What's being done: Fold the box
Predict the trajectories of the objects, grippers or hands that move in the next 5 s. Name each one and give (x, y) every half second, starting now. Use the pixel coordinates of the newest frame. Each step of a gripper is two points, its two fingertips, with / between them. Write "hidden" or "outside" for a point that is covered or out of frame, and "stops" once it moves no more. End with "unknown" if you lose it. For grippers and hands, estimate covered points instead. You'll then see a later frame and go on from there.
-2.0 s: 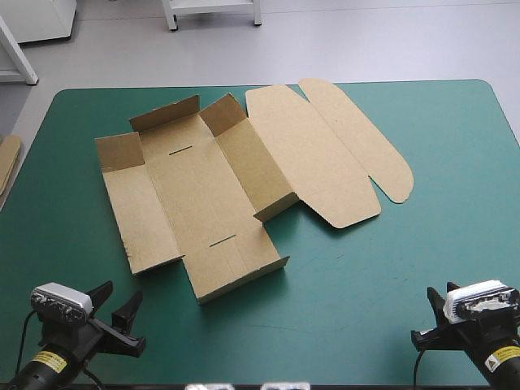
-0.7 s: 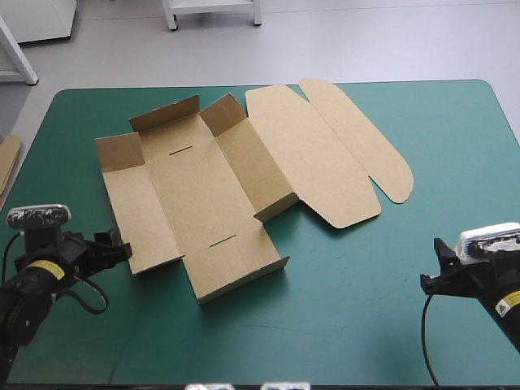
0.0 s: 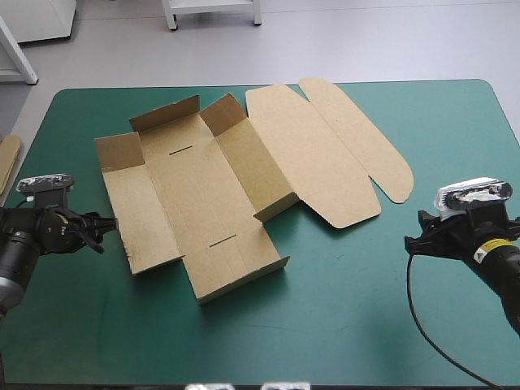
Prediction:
brown cardboard box: (248, 180) (248, 180) (248, 180) (248, 180) (253, 182) (269, 202) (288, 237) (292, 246) (299, 255) (308, 258) (292, 230)
left gripper: (94, 215)/(107, 225) (106, 222)/(117, 233) (118, 228)/(129, 236) (137, 228)/(148, 222) (150, 227)/(154, 224) (156, 204)/(160, 201) (179, 173)/(183, 171) (218, 151)/(220, 154) (253, 134)/(254, 141) (263, 140)/(264, 146) (258, 117)/(259, 123)
right gripper: (420, 212)/(448, 208) (421, 210)/(448, 207) (421, 209)/(448, 206) (421, 209)/(448, 206) (418, 209)/(448, 206) (418, 209)/(448, 206) (421, 206)/(450, 203) (430, 199)/(456, 196) (439, 183)/(462, 181) (446, 119)/(462, 128) (437, 85)/(437, 116)

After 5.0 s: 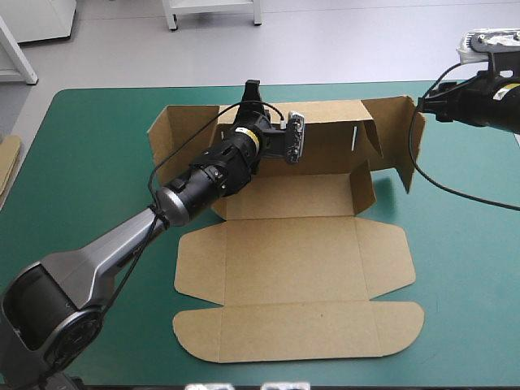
left gripper: (258, 116)/(259, 123) (256, 124)/(257, 131) (254, 130)/(254, 137) (256, 132)/(257, 139) (259, 134)/(259, 141) stops
right gripper: (438, 86)/(438, 117) (428, 76)/(428, 105) (414, 64)/(414, 92) (398, 68)/(397, 92) (387, 87)/(387, 105) (381, 97)/(382, 113) (374, 107)/(377, 121) (367, 126)/(375, 137) (364, 147)/(370, 158) (361, 162)/(366, 170) (355, 164)/(364, 172)

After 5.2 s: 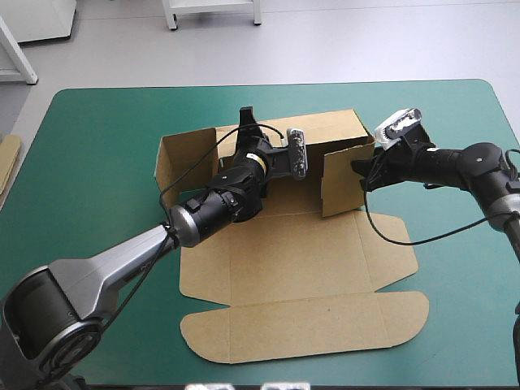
brown cardboard box: (290, 236) (291, 235) (292, 234) (292, 232) (295, 245) (300, 256) (302, 254) (307, 252) (320, 251) (317, 243) (314, 235)
left gripper: (260, 135)/(261, 141) (260, 135)/(261, 141) (259, 134)/(260, 141) (258, 133)/(260, 143) (264, 134)/(272, 160) (284, 145)/(298, 184) (228, 131)/(246, 158) (86, 104)/(104, 102) (73, 149)/(88, 155) (76, 149)/(91, 157) (79, 149)/(94, 159)
right gripper: (351, 164)/(362, 171) (345, 160)/(358, 168) (340, 157)/(353, 165) (344, 152)/(353, 158) (345, 152)/(350, 156) (342, 153)/(346, 156) (343, 152)/(348, 156) (349, 148)/(354, 151) (358, 137)/(366, 139) (357, 133)/(371, 135) (356, 130)/(376, 131)

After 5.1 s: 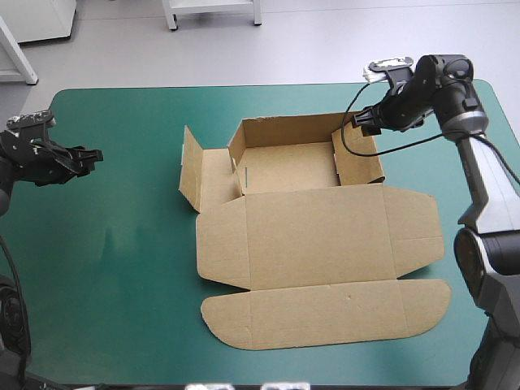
brown cardboard box: (313, 232) (313, 232) (313, 232) (313, 232) (313, 235) (312, 203) (310, 187) (319, 186) (338, 187) (340, 187) (327, 191)
left gripper: (80, 149)/(94, 159) (81, 149)/(96, 161) (82, 150)/(97, 163) (83, 151)/(99, 165) (84, 152)/(100, 166) (87, 150)/(104, 164) (132, 140)/(141, 153) (179, 125)/(183, 138) (215, 109)/(218, 121) (232, 116)/(237, 118) (235, 127)/(243, 119)
right gripper: (356, 129)/(378, 130) (353, 138)/(376, 138) (350, 148)/(375, 145) (353, 154)/(372, 151) (362, 154)/(369, 152) (368, 119)/(374, 118) (382, 94)/(388, 95) (392, 90)/(398, 90) (397, 94)/(403, 95) (395, 98)/(402, 98) (382, 104)/(389, 104)

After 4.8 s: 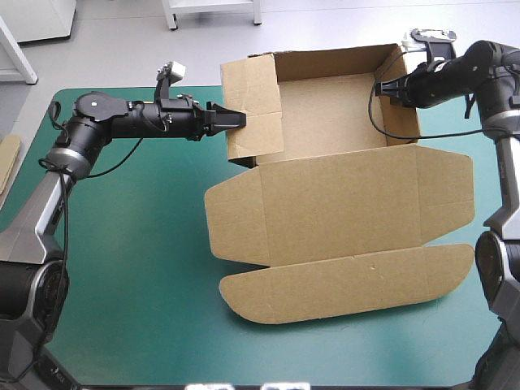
brown cardboard box: (337, 187) (306, 200) (297, 201) (288, 202) (280, 203) (272, 205) (268, 216) (270, 225) (269, 226) (267, 227) (265, 227)
left gripper: (237, 127)/(245, 119) (229, 127)/(237, 119) (221, 129)/(232, 127) (213, 132)/(227, 134) (207, 135)/(221, 139) (206, 137)/(214, 141) (208, 148)/(215, 151) (212, 157)/(219, 160) (198, 150)/(209, 152) (168, 134)/(189, 134) (138, 117)/(169, 116)
right gripper: (392, 99)/(399, 99) (360, 113)/(367, 113) (354, 117)/(361, 117) (349, 120)/(356, 120) (344, 123)/(351, 123) (339, 130)/(345, 130) (335, 142)/(341, 142) (334, 150)/(341, 150) (335, 146)/(346, 146) (336, 137)/(356, 137) (337, 128)/(366, 127)

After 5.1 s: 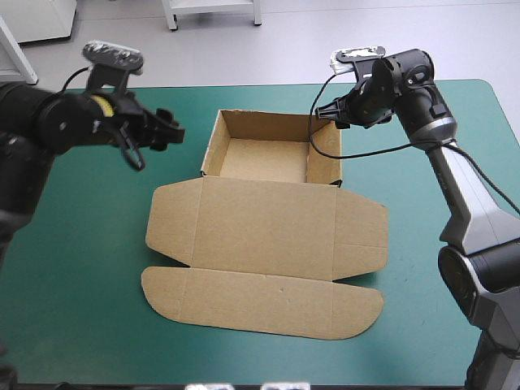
brown cardboard box: (265, 227) (265, 227) (265, 227) (279, 227) (338, 221) (394, 215) (450, 211) (454, 213) (458, 215) stops
left gripper: (135, 115)/(167, 114) (68, 204)/(114, 217) (64, 230)/(108, 243) (65, 229)/(109, 242) (73, 222)/(117, 234) (79, 216)/(122, 228) (79, 218)/(121, 230) (70, 215)/(113, 227) (61, 213)/(105, 224) (54, 218)/(100, 229) (50, 226)/(97, 235)
right gripper: (337, 127)/(367, 126) (336, 131)/(365, 130) (329, 150)/(353, 147) (340, 156)/(349, 155) (390, 148)/(397, 148) (458, 147)/(463, 147) (518, 153)/(518, 154) (509, 134)/(518, 137) (498, 115)/(518, 121) (460, 147)/(485, 146) (419, 193)/(444, 184)

